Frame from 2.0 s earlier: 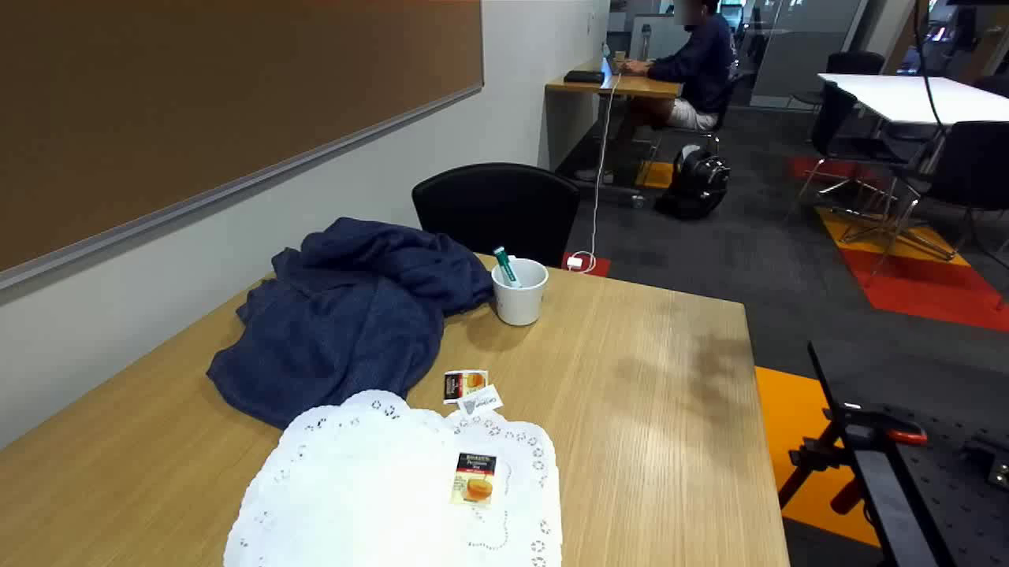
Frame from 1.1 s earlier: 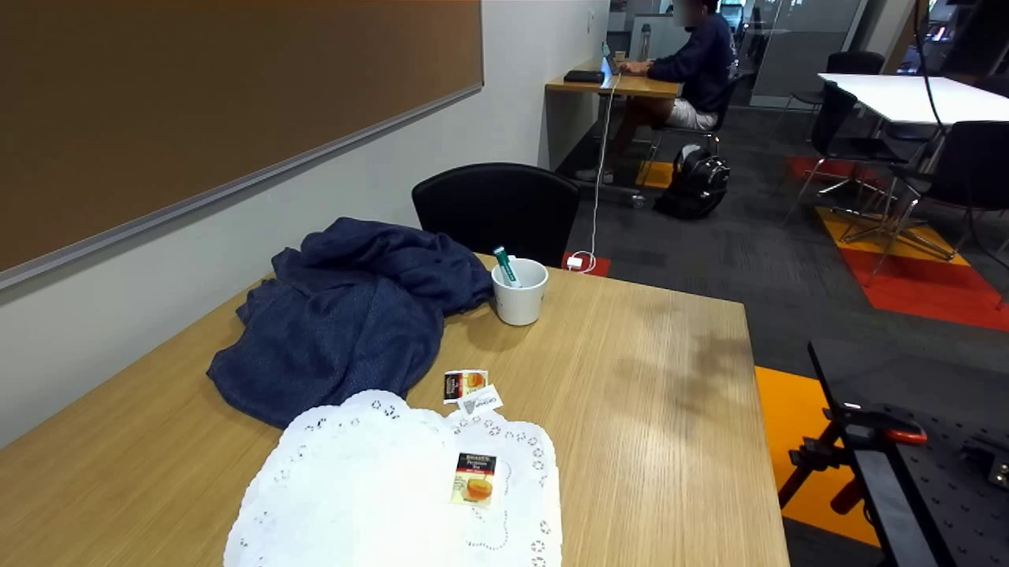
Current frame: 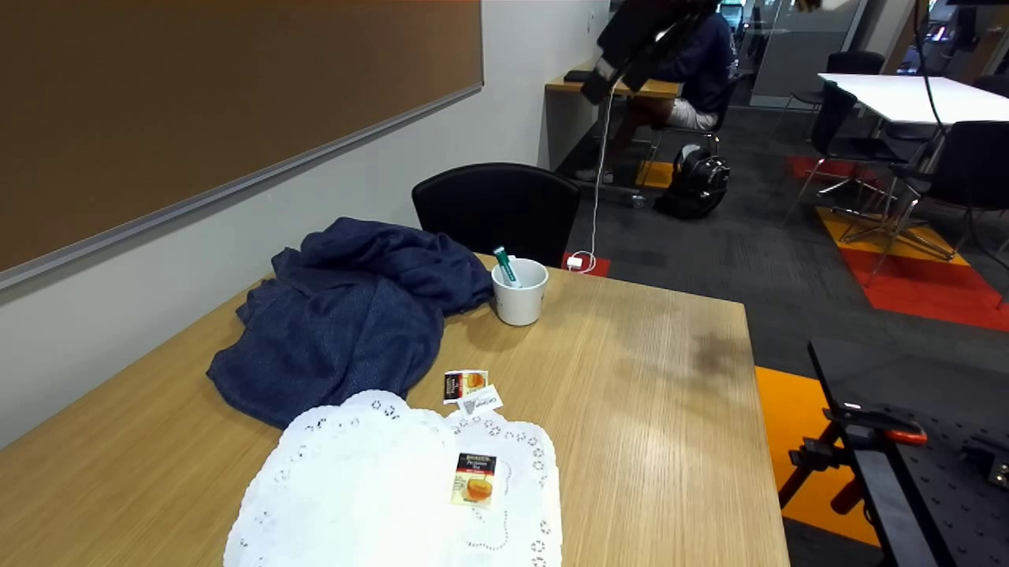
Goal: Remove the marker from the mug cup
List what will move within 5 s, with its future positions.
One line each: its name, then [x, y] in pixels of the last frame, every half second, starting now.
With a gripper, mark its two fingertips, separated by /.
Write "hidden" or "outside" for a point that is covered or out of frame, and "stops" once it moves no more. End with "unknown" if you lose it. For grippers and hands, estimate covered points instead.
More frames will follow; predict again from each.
gripper: [625, 83]/[589, 94] [602, 139]/[566, 157] [599, 157]/[564, 176] [593, 133]/[558, 149] [578, 167]/[543, 184] [558, 214]/[525, 234] [552, 239]/[521, 259] [546, 252]/[521, 268] [541, 258]/[520, 271] [533, 256]/[515, 267] [527, 260]/[510, 270]

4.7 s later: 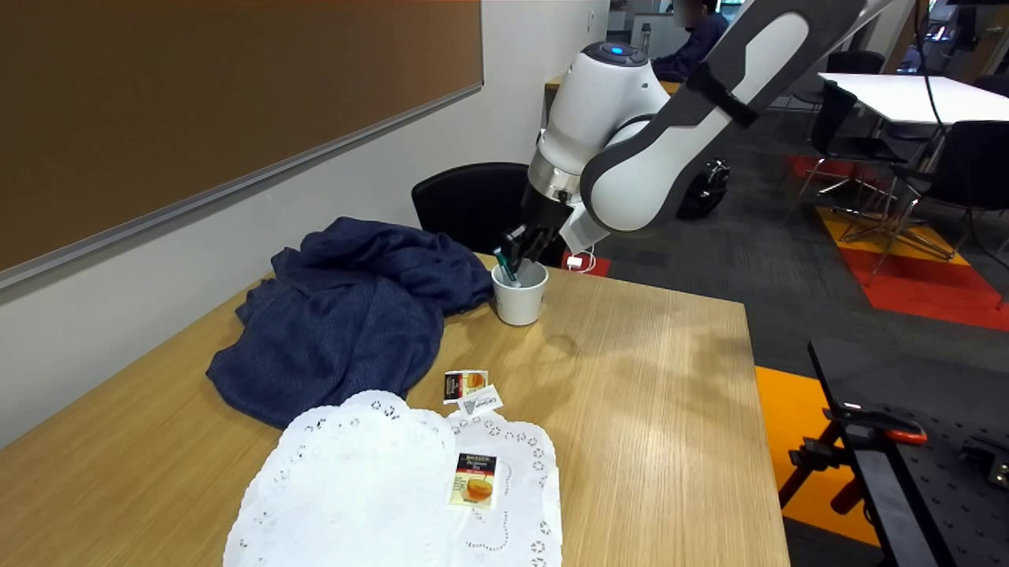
green and white marker: [514, 282] [514, 282] [514, 282] [515, 275] [517, 250] [519, 228] [532, 274] [570, 314] [594, 332] [611, 346] [610, 356]
gripper: [530, 257]/[512, 268] [526, 263]/[510, 273] [522, 268]/[507, 278] [514, 272]/[507, 277] [518, 237]/[510, 242] [519, 217]/[513, 223] [529, 263]/[525, 273] [564, 303]/[563, 314] [590, 324]/[588, 333] [607, 336]/[604, 344] [609, 346]/[605, 354]

